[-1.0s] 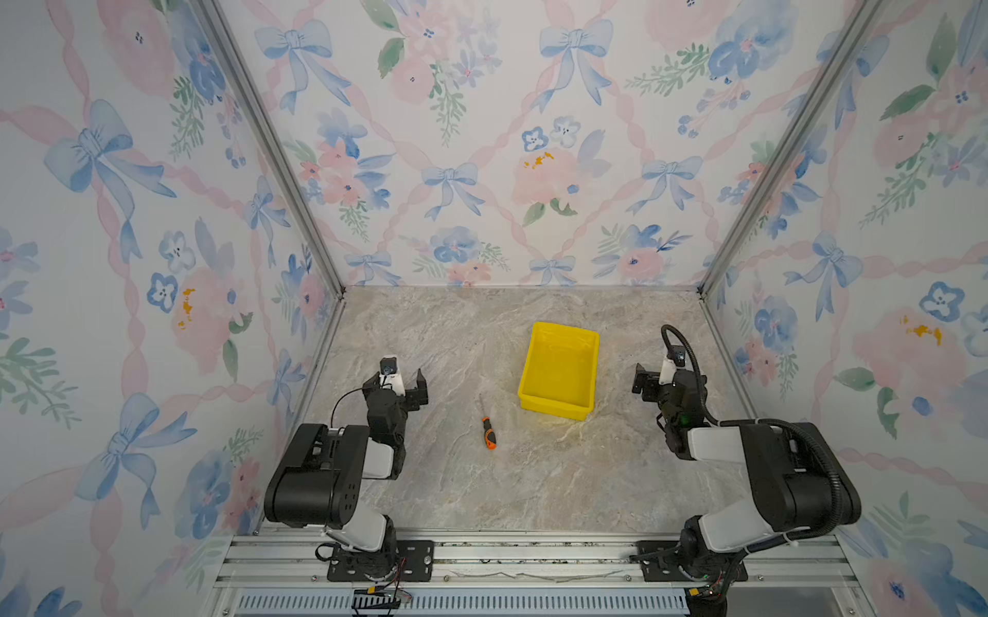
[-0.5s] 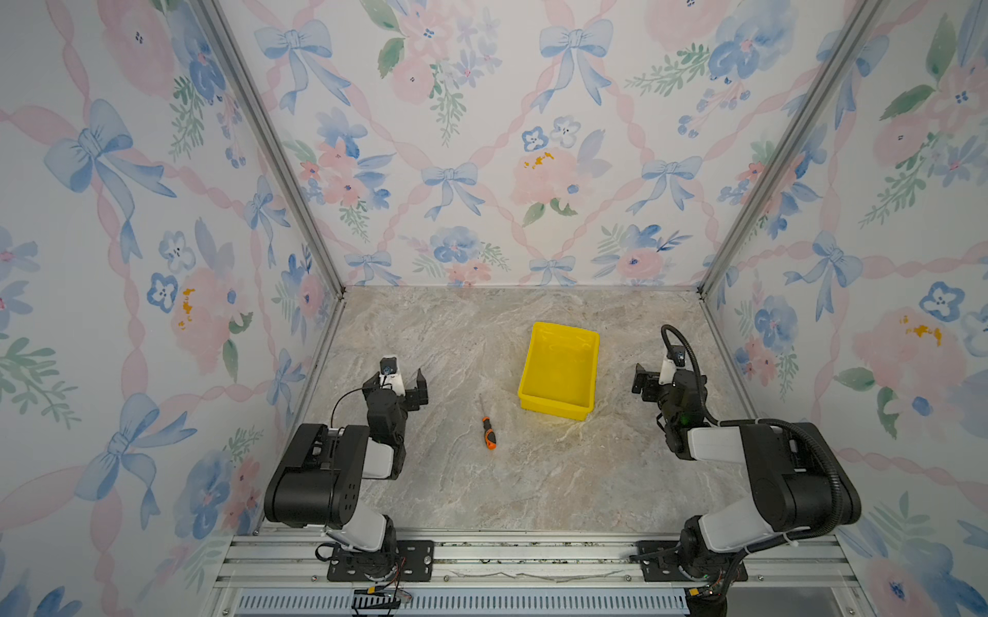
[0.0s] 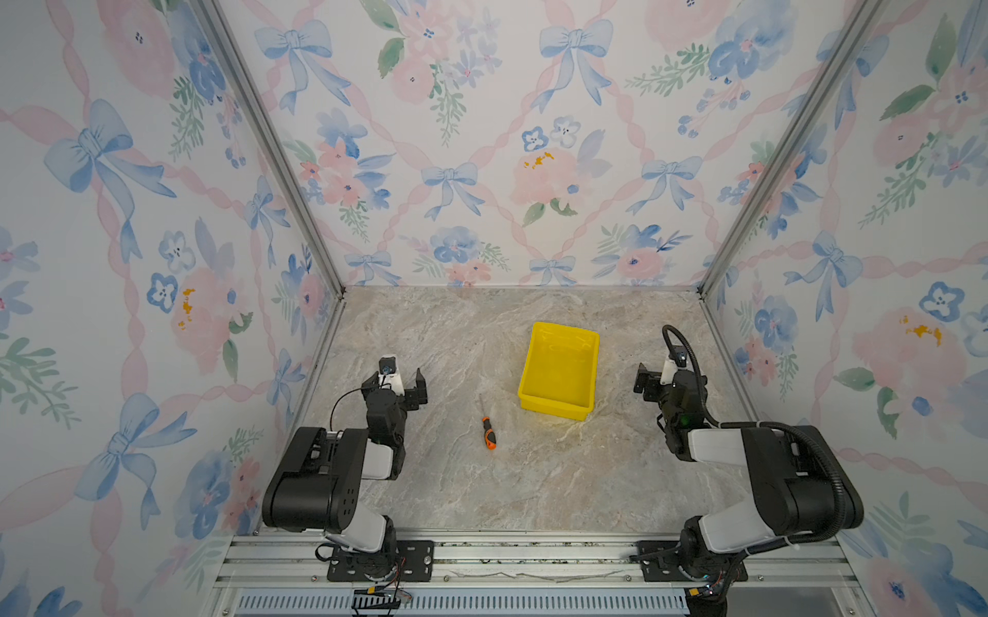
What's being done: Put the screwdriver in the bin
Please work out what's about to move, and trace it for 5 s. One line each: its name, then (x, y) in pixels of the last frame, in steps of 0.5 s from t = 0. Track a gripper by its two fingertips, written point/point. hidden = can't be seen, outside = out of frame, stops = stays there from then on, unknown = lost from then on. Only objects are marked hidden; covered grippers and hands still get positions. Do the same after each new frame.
orange and black screwdriver: (488, 427) (488, 427) (488, 427) (488, 427) (488, 427) (488, 427) (488, 427) (497, 413) hidden hidden (556, 379)
left gripper: (380, 370)/(418, 369) (370, 373)/(411, 370) (374, 364)/(415, 359) (420, 367)/(449, 373) (466, 400)/(486, 410) (478, 425)/(499, 432) (484, 433)/(495, 435) (493, 417)/(502, 419) (517, 375)/(526, 376) (544, 369)/(553, 371) (552, 383)/(562, 385)
right gripper: (641, 364)/(676, 364) (655, 364)/(690, 364) (662, 342)/(701, 344) (625, 356)/(658, 353) (608, 373)/(634, 369) (607, 366)/(633, 363) (609, 366)/(636, 362) (616, 363)/(643, 360) (622, 360)/(648, 357) stops

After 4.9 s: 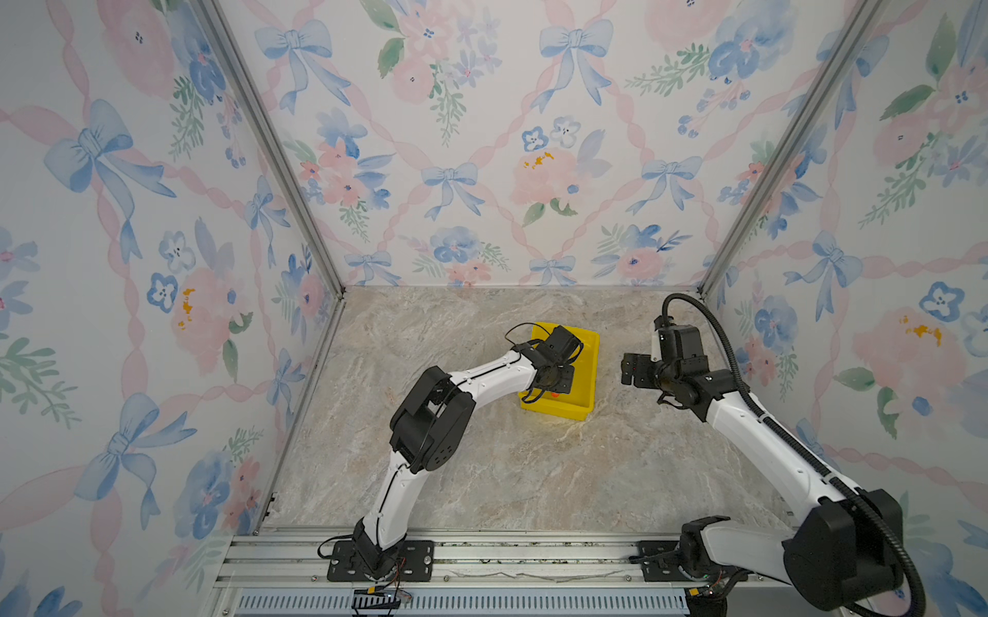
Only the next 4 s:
left gripper: (553, 383)/(562, 384) (551, 387)/(560, 389) (548, 386)/(563, 389) (510, 371)/(533, 376) (427, 367)/(455, 371) (393, 389)/(428, 389) (378, 379)/(418, 378) stops
right gripper: (624, 358)/(650, 355) (625, 356)/(651, 353) (633, 352)/(662, 351) (646, 366)/(677, 365) (671, 399)/(703, 399) (659, 397)/(693, 397) (651, 370)/(687, 370) (640, 367)/(677, 367) (634, 367)/(671, 367)

